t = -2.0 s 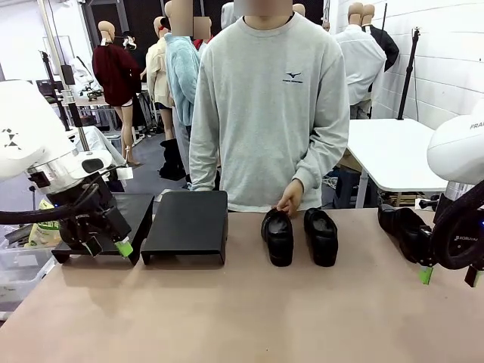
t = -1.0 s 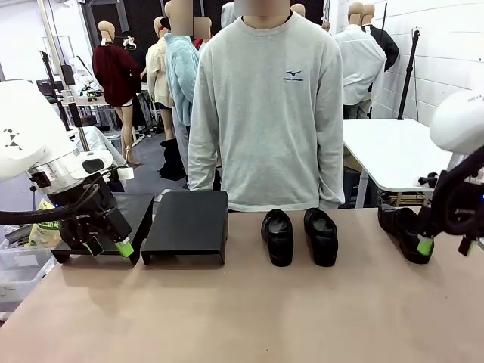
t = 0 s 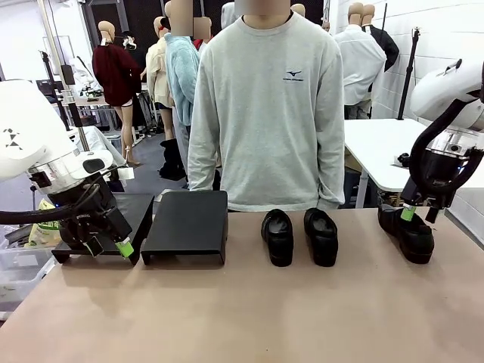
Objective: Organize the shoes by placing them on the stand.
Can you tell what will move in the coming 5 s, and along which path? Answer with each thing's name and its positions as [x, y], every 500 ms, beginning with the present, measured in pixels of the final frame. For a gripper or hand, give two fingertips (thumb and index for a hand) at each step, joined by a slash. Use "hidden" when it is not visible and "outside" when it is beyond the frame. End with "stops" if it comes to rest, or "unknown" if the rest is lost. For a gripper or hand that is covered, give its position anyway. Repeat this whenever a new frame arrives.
black loafer: [321, 237] [321, 236] [321, 236] [319, 232] [300, 192] [276, 146] [269, 136] [267, 138] [266, 140] [267, 139] [270, 138]
hand on the right: outside outside outside [299, 207]/[331, 221] [298, 168]/[312, 187] [286, 131]/[288, 155] [280, 123]/[280, 149] [279, 124]/[279, 150] [278, 125]/[280, 151] [281, 126]/[281, 150] [287, 128]/[279, 150]
robot's right gripper: [430, 223]/[406, 220] [429, 223]/[405, 220] [411, 220]/[388, 214] [411, 220]/[388, 215] [411, 220]/[388, 215] [411, 220]/[388, 215] [409, 212]/[382, 207] [404, 225]/[374, 222] [405, 225]/[374, 224] [408, 227]/[378, 228] [401, 232]/[385, 233]

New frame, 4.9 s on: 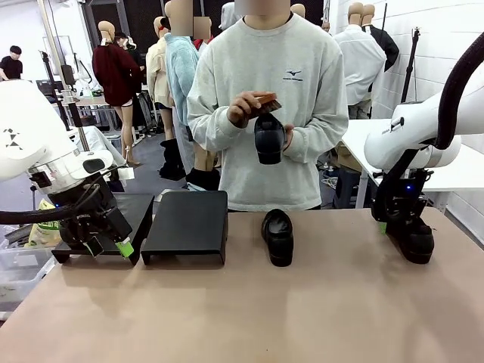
black lace-up shoe: [406, 234] [406, 234] [412, 230] [422, 225] [427, 223] [428, 224] [413, 239] [398, 253] [359, 293] [344, 306] [322, 307]
black loafer: [269, 138] [273, 138] [276, 139] [276, 138] [277, 133] [278, 129] [275, 130] stops
wooden shoe brush: [262, 104] [264, 105] [268, 108] [270, 112] [267, 112] [263, 112] [253, 112] [244, 113] [254, 122] [243, 122] [252, 124]
hand on the left: [255, 101]/[271, 94] [257, 102]/[274, 95] [261, 105]/[279, 99] [264, 109]/[282, 104] [264, 110]/[279, 105] [261, 109]/[274, 106] [249, 103]/[259, 110] [238, 97]/[245, 114] [251, 104]/[255, 120] [240, 103]/[244, 119] [249, 102]/[249, 120]
hand on the right: [285, 127]/[281, 150] [294, 133]/[270, 149] [298, 138]/[262, 148] [295, 138]/[261, 146] [296, 135]/[262, 143] [296, 131]/[263, 140] [294, 130]/[261, 138] stops
robot's right gripper: [403, 231]/[383, 232] [398, 235]/[395, 235] [400, 234]/[399, 234] [416, 214]/[414, 214] [422, 217]/[420, 217] [421, 219]/[420, 218] [436, 229]/[433, 229] [392, 244]/[389, 244] [342, 290]/[339, 291] [328, 304]/[326, 305] [309, 301]/[307, 301]

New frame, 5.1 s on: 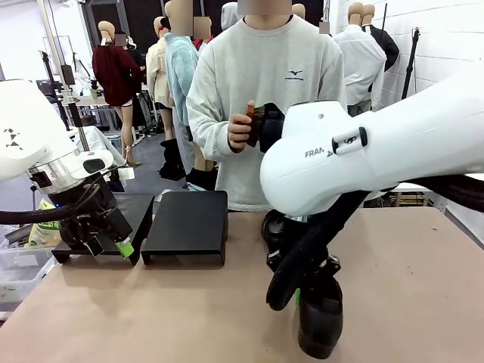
black lace-up shoe: [317, 307] [305, 310] [298, 310] [291, 311] [286, 311] stops
wooden shoe brush: [255, 124] [250, 114] [251, 107] [265, 106] [246, 107] [277, 83] [277, 95] [280, 97] [281, 97] [277, 102] [284, 96]
hand on the left: [252, 102]/[251, 120] [249, 93]/[248, 105] [251, 90]/[251, 102] [265, 94]/[270, 104] [237, 102]/[255, 115] [265, 80]/[281, 76] [270, 91]/[285, 96] [273, 90]/[289, 97] [274, 89]/[291, 97] [270, 95]/[284, 103] [272, 85]/[293, 90]
hand on the right: [291, 129]/[260, 136] [291, 129]/[260, 136] [292, 129]/[262, 137] [294, 131]/[264, 138] [293, 132]/[261, 138] [291, 128]/[259, 137] [292, 128]/[260, 136] [292, 128]/[260, 135] [291, 128]/[259, 135] [292, 129]/[262, 138] [288, 127]/[269, 141]
robot's left gripper: [128, 254]/[101, 253] [128, 254]/[101, 253] [128, 254]/[101, 253] [128, 254]/[101, 253] [128, 254]/[101, 253] [128, 254]/[101, 253] [128, 254]/[101, 253] [128, 254]/[101, 253] [128, 254]/[100, 253] [128, 254]/[100, 253] [158, 262]/[128, 261]
robot's right gripper: [304, 301]/[301, 301] [288, 305]/[286, 305] [282, 308]/[280, 308] [276, 311]/[274, 312] [279, 314]/[266, 315] [288, 300]/[254, 302] [295, 290]/[251, 290] [295, 290]/[252, 289] [336, 257]/[292, 256] [408, 262]/[367, 256] [418, 259]/[377, 251]

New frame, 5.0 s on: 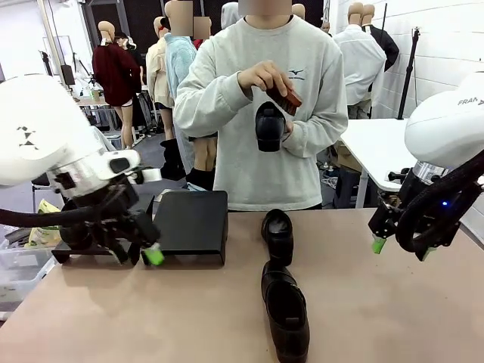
black lace-up shoe: [286, 311] [286, 311] [286, 311] [286, 311] [286, 311] [286, 311] [286, 311] [285, 312] [281, 308] [224, 274] [160, 231]
black loafer: [270, 127] [270, 129] [273, 131] [274, 130] [276, 126] [276, 126] [274, 127] [273, 125] [277, 120] [276, 123] [280, 126]
wooden shoe brush: [284, 96] [284, 108] [267, 93] [247, 90] [251, 140] [252, 112] [248, 75] [240, 79] [259, 163] [270, 173] [262, 170]
hand on the left: [272, 85]/[293, 90] [275, 97]/[291, 103] [257, 89]/[273, 93] [240, 87]/[249, 99] [246, 132]/[250, 147] [248, 104]/[251, 119] [244, 68]/[247, 84] [236, 71]/[239, 85] [254, 154]/[255, 168] [265, 170]/[274, 183] [260, 171]/[264, 181]
robot's left gripper: [158, 262]/[128, 261] [224, 278]/[183, 277] [227, 280]/[185, 278] [276, 300]/[230, 305] [282, 305]/[239, 317] [289, 323]/[246, 331] [284, 326]/[255, 329] [277, 330]/[269, 331] [274, 327]/[272, 328] [211, 300]/[209, 300] [144, 237]/[142, 238]

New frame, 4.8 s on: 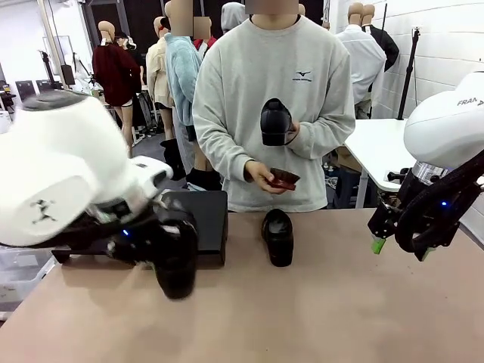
black lace-up shoe: [175, 244] [138, 212] [131, 203] [124, 200] [116, 203] [116, 206] [120, 208] [121, 211] [121, 213] stops
black loafer: [276, 123] [285, 131] [280, 131] [280, 132] [278, 131] [279, 136] [278, 140] [282, 141] [286, 142] [291, 144] [301, 163]
wooden shoe brush: [281, 179] [233, 156] [273, 174] [232, 155] [279, 181] [190, 107] [252, 145] [252, 152] [251, 159] [251, 164] [252, 165]
hand on the left: [273, 179]/[285, 190] [241, 158]/[233, 168] [267, 174]/[272, 185] [240, 156]/[228, 163] [270, 184]/[278, 194] [179, 113]/[203, 111] [245, 141]/[259, 156] [246, 148]/[258, 163] [247, 154]/[257, 170] [248, 159]/[256, 175] [249, 160]/[256, 177]
hand on the right: [294, 126]/[268, 137] [302, 132]/[270, 139] [297, 133]/[270, 141] [297, 133]/[267, 141] [295, 132]/[263, 141] [296, 135]/[265, 144] [296, 137]/[266, 146] [300, 137]/[268, 146] [304, 137]/[271, 147] [309, 138]/[275, 149] [315, 144]/[285, 166]
robot's left gripper: [165, 268]/[163, 268] [116, 223]/[115, 224] [119, 225]/[118, 225] [108, 214]/[107, 214] [100, 217]/[99, 217] [100, 220]/[99, 220] [105, 220]/[104, 220] [107, 221]/[106, 222] [114, 221]/[101, 222] [118, 213]/[91, 214] [117, 201]/[84, 201]

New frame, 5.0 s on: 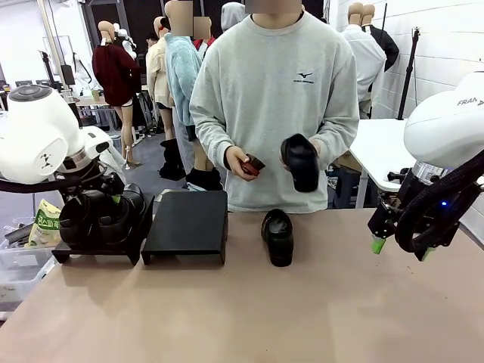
black loafer: [301, 163] [320, 203] [312, 226] [313, 230] [314, 232] stops
hand on the right: [315, 144]/[285, 166] [325, 178]/[306, 194] [319, 203]/[322, 211] [320, 209]/[319, 214] [319, 210]/[310, 206] [315, 206]/[317, 210] [312, 203]/[324, 214] outside outside outside outside
robot's left gripper: [117, 201]/[84, 201] [115, 200]/[82, 200] [115, 201]/[82, 201] [113, 194]/[79, 194] [135, 189]/[101, 184] [166, 247]/[137, 241] [168, 248]/[140, 242] [205, 279]/[169, 272] [206, 280]/[170, 272] [209, 266]/[172, 262] [214, 238]/[178, 237]

